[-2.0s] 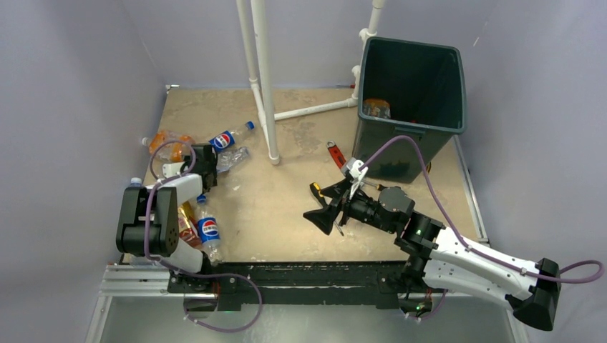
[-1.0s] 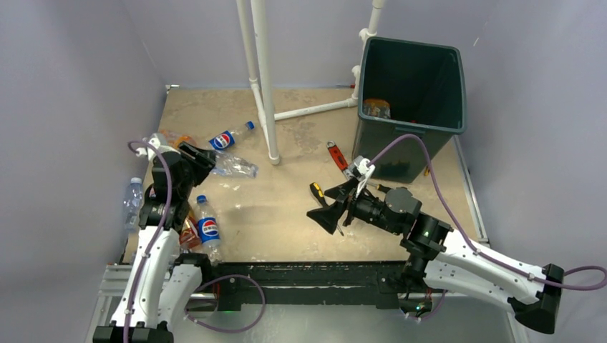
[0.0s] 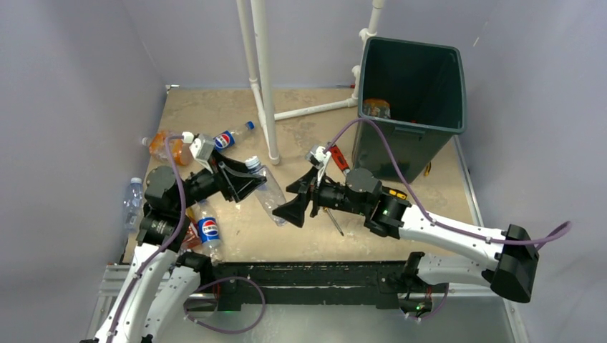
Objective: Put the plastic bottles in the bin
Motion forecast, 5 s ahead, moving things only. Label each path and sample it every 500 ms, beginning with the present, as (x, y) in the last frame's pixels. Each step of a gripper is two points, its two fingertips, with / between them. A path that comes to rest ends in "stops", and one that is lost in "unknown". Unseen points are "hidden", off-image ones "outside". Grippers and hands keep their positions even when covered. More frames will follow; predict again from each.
clear bottle with white cap: (268, 192) (272, 194) (276, 197) (280, 193) (285, 189) (286, 184) (282, 180) (286, 178) (339, 147) (432, 91) hidden
robot's left gripper: (258, 167)/(265, 176) (261, 161)/(266, 172) (262, 166)/(262, 183) (269, 178)/(269, 182) (283, 166)/(283, 168) (284, 169)/(284, 172) (284, 169)/(284, 172) (283, 169)/(284, 171) (257, 143)/(278, 168) (238, 144)/(263, 155) (233, 154)/(258, 156)
robot's right gripper: (273, 211)/(285, 189) (268, 198)/(271, 192) (272, 208)/(273, 201) (265, 205)/(266, 199) (281, 212)/(293, 186) (301, 167)/(321, 144) (279, 172)/(300, 155) (281, 155)/(288, 150) (331, 126)/(340, 120) (463, 57)/(479, 61) (420, 41)/(432, 44)

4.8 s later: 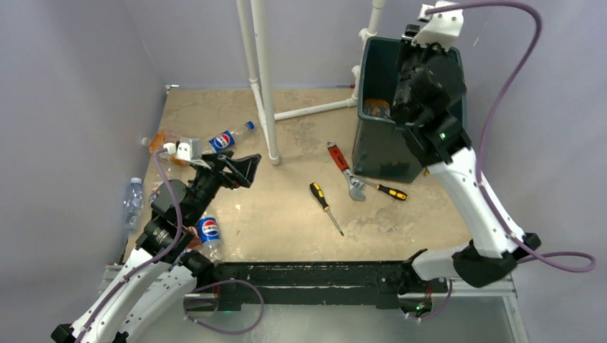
Pepsi bottle with blue cap: (208, 229) (208, 229) (208, 229) (208, 229) (208, 229) (208, 229) (218, 230) (228, 218) (256, 199) (279, 203) (289, 204)
robot's left gripper: (234, 150)/(259, 154) (221, 162)/(249, 160) (200, 167)/(229, 159) (192, 176)/(221, 162) (199, 203)/(225, 185) (191, 225)/(212, 205) (206, 231)/(224, 215) (220, 219)/(230, 211) (260, 192)/(269, 192) (295, 202)/(299, 212) (299, 195)/(302, 208)
robot's right gripper: (419, 33)/(434, 35) (413, 56)/(429, 61) (401, 51)/(433, 59) (352, 127)/(370, 104) (308, 203)/(319, 182) (308, 210)/(318, 188) (309, 208)/(320, 186) (310, 208)/(322, 187) (316, 207)/(327, 185) (313, 185)/(323, 168) (309, 174)/(314, 165)

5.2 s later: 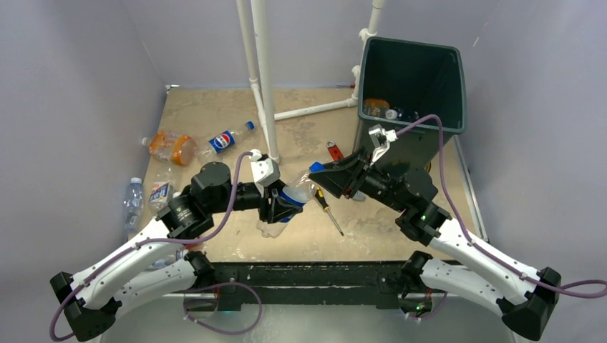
Pepsi bottle with blue cap: (288, 202) (289, 201) (321, 175) (363, 145) (431, 98) (416, 74) (414, 86) (402, 103) hidden hidden hidden
robot's left gripper: (299, 195)/(302, 208) (291, 181)/(302, 211) (297, 175)/(307, 205) (282, 165)/(294, 194) (252, 160)/(274, 173) (242, 168)/(265, 175) (240, 176)/(262, 180) (179, 174)/(206, 158) (186, 171)/(216, 155) (193, 167)/(224, 152) (195, 177)/(225, 163)
robot's right gripper: (310, 172)/(313, 167) (309, 172)/(311, 166) (335, 167)/(338, 158) (389, 135)/(396, 125) (478, 87)/(491, 86) (431, 40)/(447, 43) (436, 62)/(447, 67) (410, 92)/(420, 96) (403, 95)/(424, 103) (399, 95)/(421, 91) (335, 165)/(343, 149)

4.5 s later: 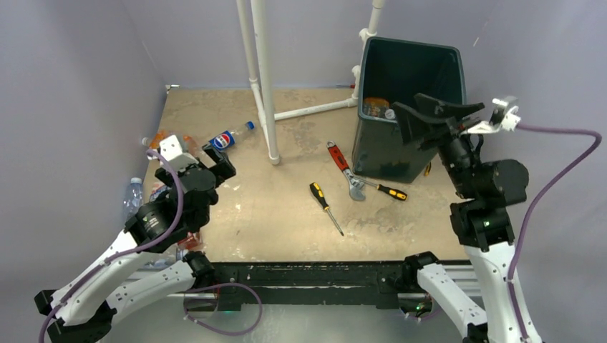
Pepsi bottle with blue cap: (227, 139) (227, 139) (227, 139) (227, 139) (227, 139) (226, 138) (223, 135) (219, 137) (211, 145) (215, 161) (231, 181)
robot's left gripper: (194, 167)/(225, 153) (195, 179)/(225, 164) (190, 196)/(214, 178) (203, 179)/(220, 156) (220, 159)/(225, 133) (229, 153)/(228, 127) (224, 153)/(222, 129) (226, 145)/(225, 132) (211, 136)/(210, 123) (217, 173)/(221, 163) (236, 185)/(240, 177)
robot's right gripper: (394, 100)/(415, 92) (328, 172)/(336, 155) (316, 189)/(324, 173) (327, 195)/(334, 178) (325, 196)/(332, 181) (322, 195)/(329, 179) (321, 195)/(328, 177) (321, 195)/(328, 177) (322, 193)/(330, 175) (311, 205)/(316, 189) (278, 221)/(289, 206)

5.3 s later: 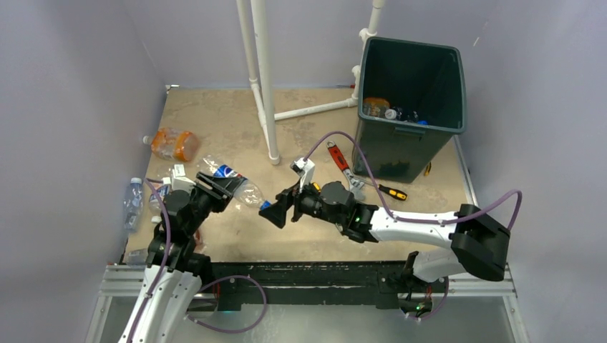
Pepsi bottle with blue cap: (233, 181) (233, 181) (234, 182) (264, 174) (298, 173) (290, 173) (274, 180) (271, 192) (271, 187) (264, 189) (268, 192)
robot's left gripper: (237, 185)/(241, 178) (239, 185)/(243, 178) (237, 186)/(244, 175) (210, 158)/(233, 151) (236, 142)/(262, 155) (218, 138)/(247, 149) (198, 121)/(234, 142) (240, 141)/(262, 172) (259, 172)/(271, 205) (262, 177)/(273, 209) (271, 180)/(277, 202)
robot's right gripper: (259, 212)/(275, 197) (254, 211)/(266, 200) (259, 208)/(261, 206) (288, 201)/(294, 195) (322, 203)/(328, 197) (312, 201)/(319, 195) (303, 200)/(309, 193) (309, 214)/(313, 205) (312, 204)/(316, 195) (288, 201)/(292, 191) (288, 198)/(292, 187)

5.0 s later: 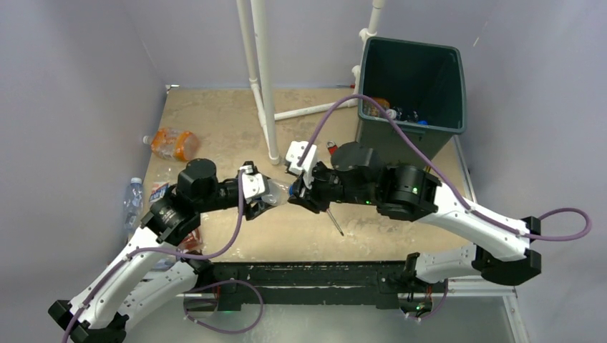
Pepsi bottle with blue cap: (268, 192) (272, 186) (271, 177) (268, 180) (265, 183) (261, 185) (289, 169) (389, 85) (418, 69) (407, 94) (402, 91)
robot's left gripper: (272, 180)/(278, 202) (280, 182)/(285, 200) (287, 176)/(292, 189) (287, 179)/(290, 191) (282, 181)/(286, 193) (277, 181)/(282, 193) (234, 164)/(253, 184) (205, 159)/(225, 160) (228, 158)/(251, 153) (217, 167)/(239, 161) (214, 170)/(237, 163)
robot's right gripper: (288, 198)/(292, 187) (277, 207)/(288, 172) (302, 184)/(319, 154) (260, 167)/(279, 147) (243, 147)/(266, 129) (245, 150)/(254, 143) (278, 133)/(288, 125) (411, 34)/(428, 38) (450, 4)/(464, 11) (425, 56)/(435, 61) (416, 54)/(445, 67)

